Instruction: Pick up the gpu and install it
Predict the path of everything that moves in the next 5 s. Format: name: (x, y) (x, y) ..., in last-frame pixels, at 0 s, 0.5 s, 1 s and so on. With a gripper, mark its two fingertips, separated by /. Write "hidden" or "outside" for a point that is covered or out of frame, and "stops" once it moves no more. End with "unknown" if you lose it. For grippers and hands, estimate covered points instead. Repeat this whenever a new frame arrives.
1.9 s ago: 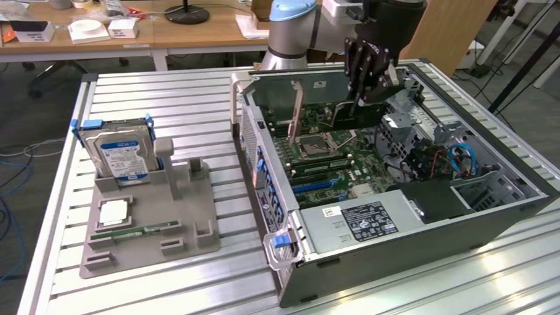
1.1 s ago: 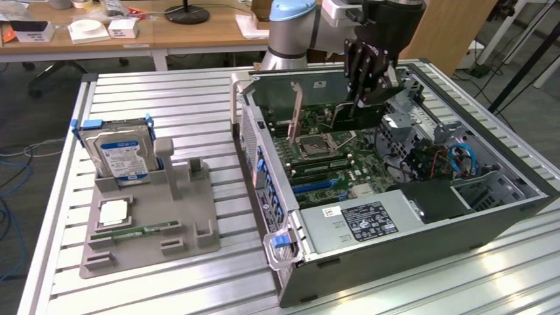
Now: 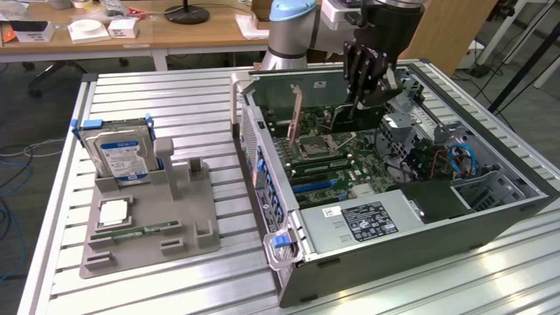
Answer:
graphics card with metal bracket: (335, 120) (335, 122) (334, 124) (333, 125) (333, 126) (332, 127) (332, 128) (332, 129) stops
gripper: (350, 112)/(354, 118) (349, 114)/(353, 120) (348, 116)/(352, 123) (347, 118)/(351, 125) (347, 119)/(351, 125) (347, 119)/(351, 125) (347, 120)/(350, 127) (346, 121)/(350, 128) stops

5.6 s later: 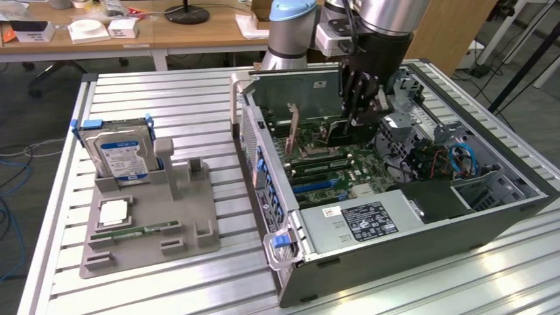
graphics card with metal bracket: (331, 135) (330, 137) (329, 139) (328, 141) (327, 144) (327, 147) (326, 149) (326, 151) (326, 154) (325, 156) (324, 159)
gripper: (345, 127)/(349, 133) (344, 128)/(348, 135) (343, 131)/(347, 137) (343, 134)/(346, 140) (342, 136)/(345, 142) (341, 139)/(344, 145) (340, 141)/(344, 148) (341, 143)/(344, 150) (340, 146)/(344, 152) (339, 149)/(342, 155) (337, 152)/(340, 158)

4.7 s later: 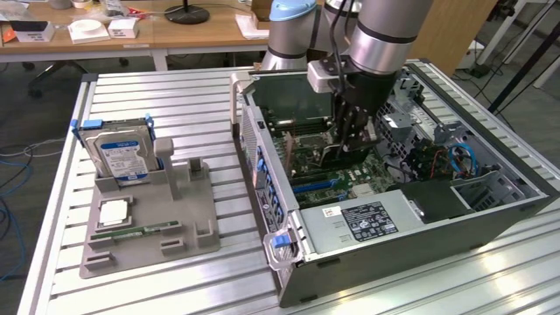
graphics card with metal bracket: (325, 157) (323, 160) (322, 162) (321, 164) (320, 166) (318, 168) (317, 170) (316, 172) (315, 173) stops
gripper: (338, 150)/(341, 156) (336, 152)/(340, 159) (335, 155)/(339, 161) (334, 157)/(337, 163) (332, 159)/(335, 165) (329, 160)/(332, 167) (327, 162)/(330, 169) (325, 164)/(329, 171) (324, 166)/(327, 173) stops

